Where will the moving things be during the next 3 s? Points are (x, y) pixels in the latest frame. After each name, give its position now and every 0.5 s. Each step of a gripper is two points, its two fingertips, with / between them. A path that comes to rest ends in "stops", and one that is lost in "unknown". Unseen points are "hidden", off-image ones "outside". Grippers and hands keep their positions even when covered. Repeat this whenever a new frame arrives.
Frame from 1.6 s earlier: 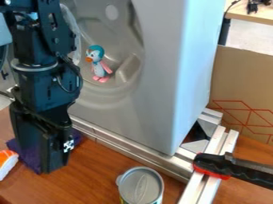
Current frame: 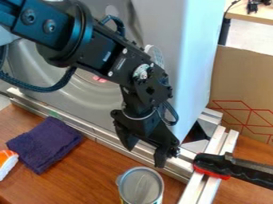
tin can with green and yellow label: (141, 194) (141, 193) (140, 192) (133, 192) hidden hidden (102, 201)
black robot gripper: (129, 150)/(160, 167) (134, 162)/(164, 177) (135, 171)/(164, 185) (131, 174)/(159, 188) outside outside (65, 187)/(98, 198)

